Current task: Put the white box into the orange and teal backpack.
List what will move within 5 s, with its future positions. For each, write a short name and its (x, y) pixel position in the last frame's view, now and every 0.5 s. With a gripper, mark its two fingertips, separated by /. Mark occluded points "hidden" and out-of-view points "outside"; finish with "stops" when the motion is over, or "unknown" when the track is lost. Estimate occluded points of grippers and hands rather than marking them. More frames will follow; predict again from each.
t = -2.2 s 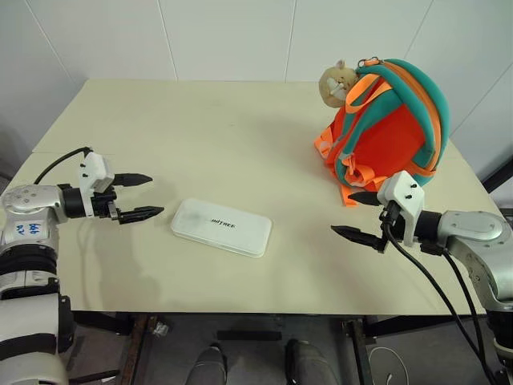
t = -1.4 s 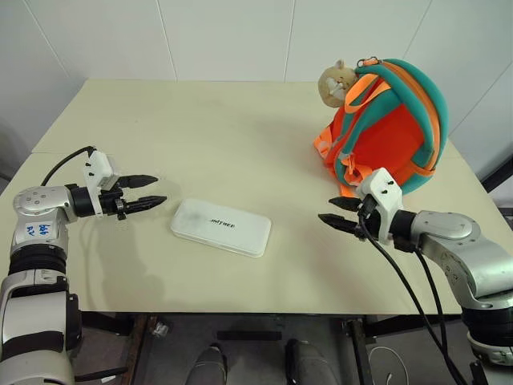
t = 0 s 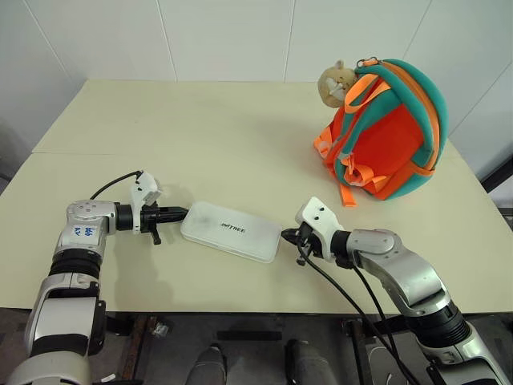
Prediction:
white box: (231, 232) (241, 238) (250, 244) (252, 248) (252, 249) (252, 249) (252, 249) (254, 249) (255, 249) stops
left gripper: (186, 210)/(190, 212) (191, 226)/(195, 228) (196, 240)/(200, 242) (197, 247)/(201, 249) (195, 237)/(199, 240) (194, 226)/(199, 227) (197, 238)/(205, 229) (204, 247)/(211, 231) (215, 244)/(223, 227) (220, 242)/(229, 230) (223, 241)/(230, 235)
right gripper: (285, 232)/(281, 233) (296, 233)/(292, 234) (303, 233)/(299, 235) (306, 239)/(302, 241) (314, 241)/(309, 247) (325, 227)/(316, 245) (329, 219)/(314, 246) (326, 218)/(311, 245) (321, 218)/(307, 245) stops

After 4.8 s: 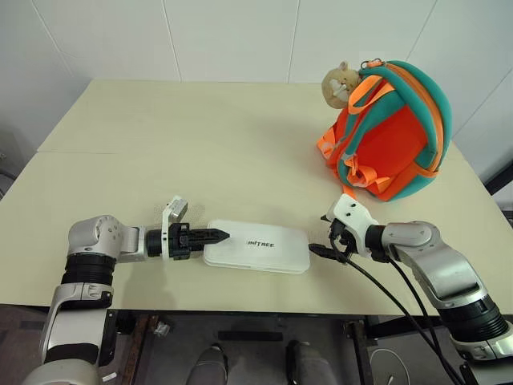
white box: (256, 246) (256, 245) (254, 248) (250, 227) (245, 202) (235, 184) (196, 156) (185, 144) (187, 144) (189, 147) (175, 108)
orange and teal backpack: (386, 130) (386, 130) (386, 130) (386, 129) (386, 128) (382, 125) (379, 128) (326, 155) (311, 168) (313, 185) (313, 176)
beige plush zipper charm: (338, 86) (338, 86) (338, 86) (337, 85) (336, 84) (336, 77) (327, 87) (261, 140) (251, 160) (256, 195) (270, 183)
left gripper: (223, 241)/(230, 235) (223, 240)/(230, 234) (220, 247)/(227, 243) (216, 229)/(222, 224) (211, 207)/(217, 200) (202, 193)/(207, 186) (169, 167)/(172, 160) (159, 154)/(162, 147) (162, 154)/(165, 147) (163, 156)/(167, 149) (145, 130)/(147, 122)
right gripper: (320, 218)/(308, 246) (325, 212)/(309, 238) (326, 210)/(309, 237) (338, 177)/(317, 195) (350, 141)/(325, 146) (345, 115)/(322, 117) (325, 121)/(319, 120) (273, 164)/(267, 165) (270, 185)/(264, 188) (290, 222)/(286, 227) (307, 212)/(304, 216)

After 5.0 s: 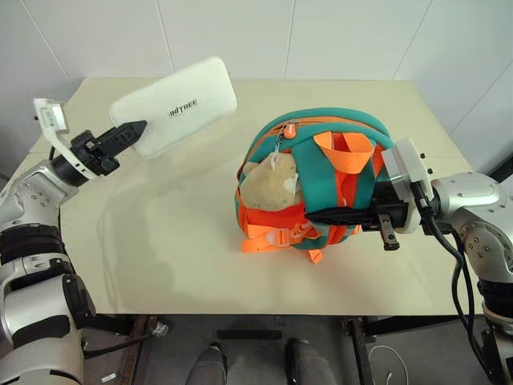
white box: (175, 108) (170, 109) (177, 119) (182, 124) (180, 129) (197, 159) hidden hidden hidden hidden hidden
beige plush zipper charm: (270, 183) (269, 182) (267, 182) (266, 183) (267, 184) (268, 186) (265, 184) (261, 182) (252, 175) (255, 178) (258, 181)
left gripper: (145, 130)/(147, 122) (128, 136)/(128, 132) (135, 139)/(136, 137) (139, 139)/(142, 138) (135, 143)/(138, 142) (152, 156)/(159, 167) (192, 155)/(199, 169) (243, 156)/(250, 169) (277, 153)/(281, 171) (266, 157)/(271, 185) (254, 161)/(262, 199)
right gripper: (307, 212)/(304, 216) (305, 211)/(301, 215) (303, 211)/(299, 215) (302, 210)/(297, 214) (302, 209)/(297, 214) (302, 209)/(298, 213) (300, 209)/(296, 213) (296, 209)/(292, 213) (293, 209)/(289, 213) stops

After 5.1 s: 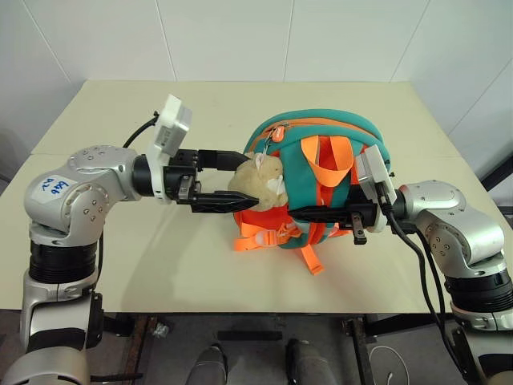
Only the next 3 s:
beige plush zipper charm: (259, 182) (257, 178) (236, 159) (212, 150) (210, 192) (219, 193) (226, 194)
left gripper: (252, 161)/(260, 201) (249, 161)/(257, 180) (228, 142)/(233, 157) (204, 137)/(211, 149) (203, 176)/(214, 190) (204, 169)/(216, 185) (205, 163)/(217, 180)
right gripper: (292, 209)/(287, 213) (290, 208)/(285, 212) (287, 208)/(282, 211) (289, 207)/(284, 210) (289, 207)/(284, 210) (309, 209)/(304, 229) (325, 210)/(320, 245)

